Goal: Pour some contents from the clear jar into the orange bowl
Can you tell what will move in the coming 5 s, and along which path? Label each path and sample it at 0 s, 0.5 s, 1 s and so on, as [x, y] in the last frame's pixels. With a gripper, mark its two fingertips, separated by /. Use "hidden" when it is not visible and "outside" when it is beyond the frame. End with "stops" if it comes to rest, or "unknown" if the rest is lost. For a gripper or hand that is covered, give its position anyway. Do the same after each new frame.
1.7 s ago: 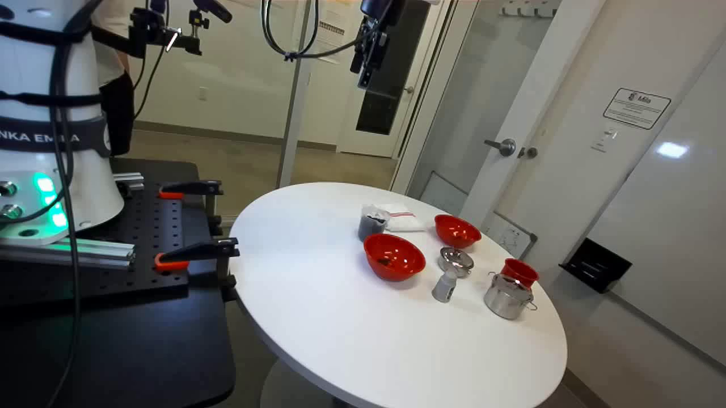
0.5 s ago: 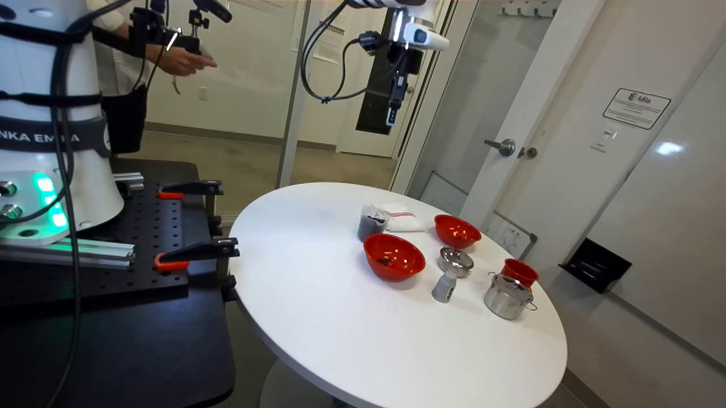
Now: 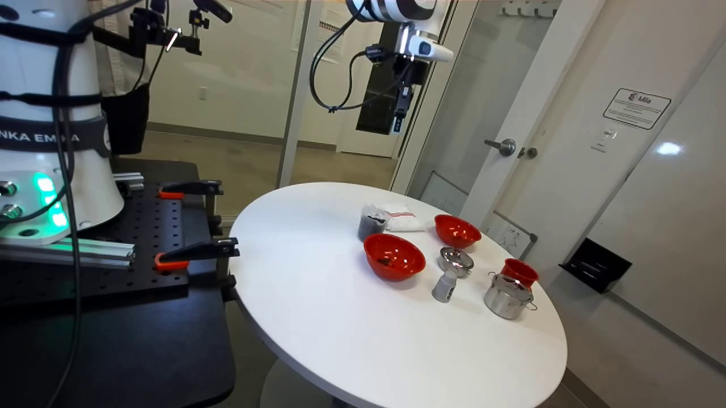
clear jar with dark contents: [372, 224] [372, 224] [372, 224] [372, 224] [372, 224] [372, 224] [373, 224] [376, 222] [380, 219] [387, 206] [385, 201]
gripper: [397, 134]/[397, 129] [388, 140]/[397, 132] [384, 145]/[396, 138] [382, 167]/[398, 163] [377, 179]/[399, 179] [362, 191]/[385, 196] [356, 200]/[379, 207] [359, 205]/[371, 209] [370, 202]/[377, 204] [377, 184]/[384, 185] [371, 184]/[378, 186]

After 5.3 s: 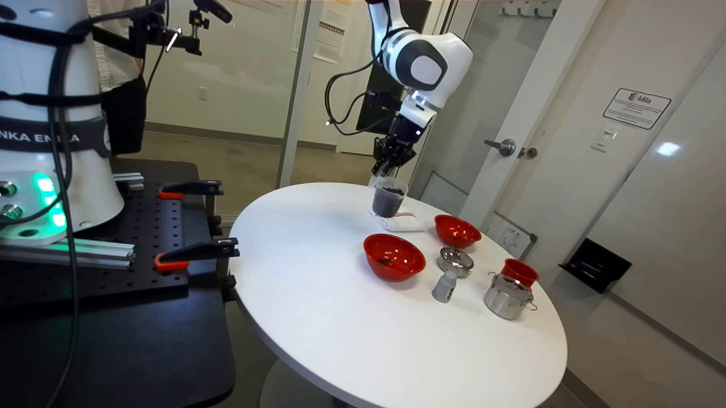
clear jar with dark contents: [388, 197] [388, 190] [388, 182] [381, 189] [385, 187] [398, 179] [403, 172] [403, 165] [406, 163] stops
gripper: [375, 176]/[382, 177] [378, 158]/[385, 159] [377, 155]/[384, 157] [372, 163]/[379, 165] [376, 163]/[382, 165] [398, 152]/[405, 154] [400, 146]/[406, 148] [405, 139]/[411, 141] [407, 135]/[414, 138] [410, 133]/[417, 136] [413, 132]/[420, 135]

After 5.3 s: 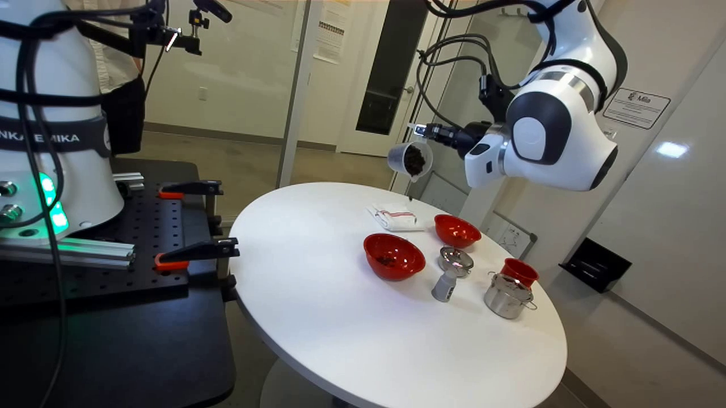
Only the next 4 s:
clear jar with dark contents: [411, 160] [411, 175] [402, 183] [397, 189] [392, 199] [396, 221] [397, 227] stops
gripper: [414, 132]/[420, 135] [413, 148]/[419, 151] [400, 159]/[406, 163] [388, 162]/[394, 165] [385, 179]/[391, 182] [389, 204]/[396, 207] [389, 207]/[396, 210] [390, 212]/[397, 215] [390, 204]/[408, 212]

